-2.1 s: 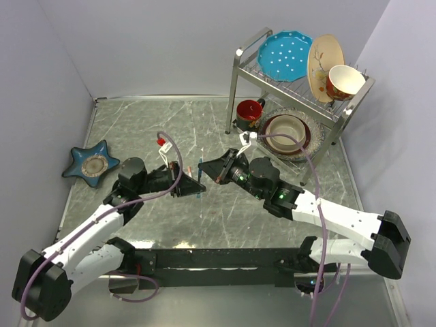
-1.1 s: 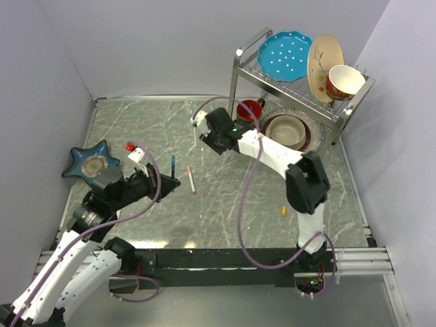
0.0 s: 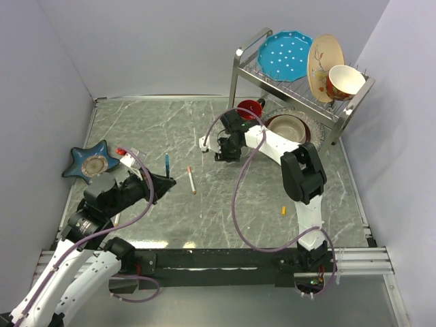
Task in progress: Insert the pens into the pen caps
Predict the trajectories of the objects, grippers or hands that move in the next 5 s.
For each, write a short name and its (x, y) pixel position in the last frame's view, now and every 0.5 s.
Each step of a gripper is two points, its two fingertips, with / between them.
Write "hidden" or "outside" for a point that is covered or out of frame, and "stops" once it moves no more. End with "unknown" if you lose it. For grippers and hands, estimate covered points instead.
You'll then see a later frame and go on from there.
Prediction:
blue pen: (168, 172) (167, 172) (164, 171) (160, 171) (154, 170) (156, 171) (170, 180) (187, 193) (193, 194) stops
robot's left gripper: (174, 180)/(174, 180) (173, 180)/(174, 180) (172, 180)/(173, 180) (166, 177)/(167, 178) (161, 175)/(161, 175) (162, 176)/(162, 176) (174, 183)/(174, 183) (194, 202)/(194, 202) (200, 204)/(201, 204) stops
robot's right gripper: (229, 162)/(228, 153) (228, 165)/(226, 156) (226, 163)/(225, 158) (225, 164)/(225, 163) (213, 181)/(213, 179) (217, 193)/(218, 193) (218, 191)/(220, 191) (213, 169)/(215, 168) (204, 145)/(205, 145) (196, 151)/(197, 151) (192, 154)/(193, 154)

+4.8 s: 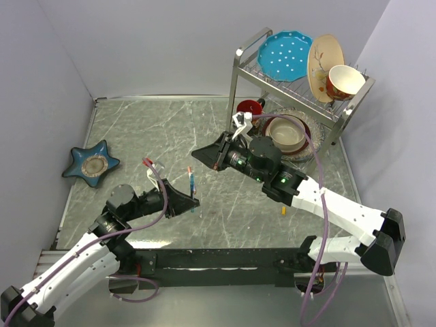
robot's right gripper: (193, 152)/(194, 152) (189, 157)/(190, 157) (190, 164)/(191, 164) (193, 169)/(194, 169) (198, 170)/(199, 170) (201, 171)/(202, 170) (197, 163)/(197, 163) (198, 159)/(199, 158) (201, 152)/(202, 151) stops

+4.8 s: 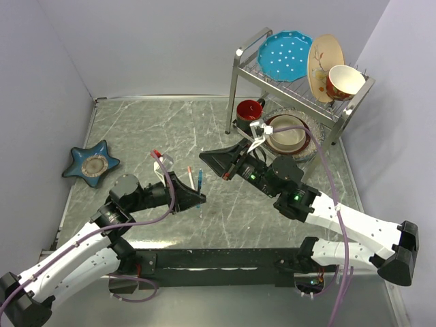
blue pen: (199, 189) (198, 189) (198, 189) (200, 190) (203, 190) (206, 191) (201, 190) (183, 177) (178, 180) (180, 189) (181, 193)
robot's left gripper: (205, 198)/(205, 198) (204, 198)/(204, 198) (204, 198)/(204, 198) (206, 199)/(206, 200) (207, 199)/(208, 199) (208, 198)/(208, 198) (205, 200)/(205, 200) (185, 179)/(185, 179) (176, 194)/(176, 194) (177, 201)/(182, 198) (167, 191)/(186, 183)
robot's right gripper: (201, 153)/(202, 152) (199, 153)/(200, 153) (198, 157)/(199, 156) (201, 164)/(202, 164) (204, 167)/(205, 166) (210, 169)/(211, 169) (208, 170)/(209, 170) (216, 181)/(224, 180) (227, 187)/(236, 187) (236, 191)/(244, 191) (245, 193)/(254, 194)

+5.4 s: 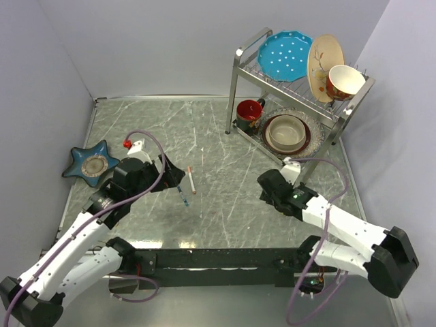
yellow pen cap: hidden (283, 211) hidden hidden (285, 213) (277, 214) (277, 214) (276, 215) (273, 215) hidden (240, 200)
robot's left gripper: (163, 176)/(183, 172) (161, 178)/(181, 178) (160, 178)/(180, 179) (160, 179)/(180, 179) (160, 178)/(180, 179) (160, 178)/(180, 179) (160, 179)/(180, 179) (160, 179)/(180, 179) (160, 179)/(180, 179) (155, 178)/(176, 175) (125, 187)/(144, 171)
robot's right gripper: (266, 193)/(275, 196) (274, 204)/(284, 208) (278, 206)/(288, 211) (280, 204)/(291, 209) (277, 207)/(288, 212) (270, 199)/(280, 203) (272, 209)/(283, 210) (273, 215)/(283, 215) (273, 214)/(275, 214) (250, 206)/(252, 206) (239, 195)/(240, 195)

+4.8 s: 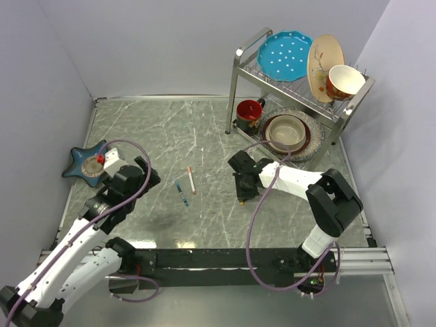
yellow pen cap: (241, 202) (237, 196) (234, 197) (234, 198) (234, 198) (234, 198) (234, 198) (234, 196) (234, 193) (235, 192) (238, 189)
white pen with yellow tip: hidden (119, 212) (119, 212) (119, 212) (119, 212) (122, 212) (136, 214) stops
robot's left gripper: (133, 185)/(154, 171) (111, 197)/(125, 176) (114, 212)/(125, 193) (114, 198)/(127, 179) (113, 203)/(113, 203) (113, 211)/(113, 211) (146, 206)/(146, 206) (147, 162)/(155, 162) (144, 179)/(149, 187) (143, 204)/(146, 213) (139, 209)/(141, 218)
robot's right gripper: (241, 200)/(243, 200) (236, 193)/(238, 193) (233, 194)/(234, 193) (234, 196)/(235, 195) (233, 195)/(235, 195) (233, 195)/(234, 195) (233, 195)/(235, 194) (234, 194)/(235, 194) (232, 190)/(233, 190) (233, 189)/(235, 189) (236, 186)/(238, 186)

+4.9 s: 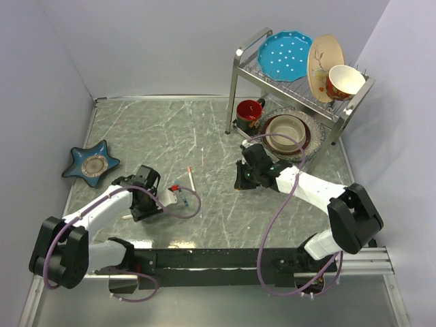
white pen with yellow tip: (137, 215) (141, 212) (157, 198) (182, 171) (191, 174) (194, 176) (194, 176) (192, 171) (192, 169) (193, 172) (195, 175)
robot's left gripper: (139, 209)/(141, 218) (142, 210)/(143, 215) (162, 198)/(162, 198) (179, 168)/(179, 168) (191, 169)/(191, 169) (192, 170)/(192, 170) (193, 172)/(193, 172) (196, 173)/(197, 175) (197, 174)/(197, 174) (194, 172)/(195, 172) (196, 178)/(196, 178)
robot's right gripper: (236, 186)/(238, 186) (238, 185)/(240, 185) (240, 187)/(241, 187) (236, 190)/(242, 190) (228, 184)/(242, 181) (205, 191)/(214, 182) (194, 196)/(198, 190) (193, 186)/(193, 186) (191, 185)/(193, 183) (223, 187)/(231, 185) (239, 188)/(246, 187)

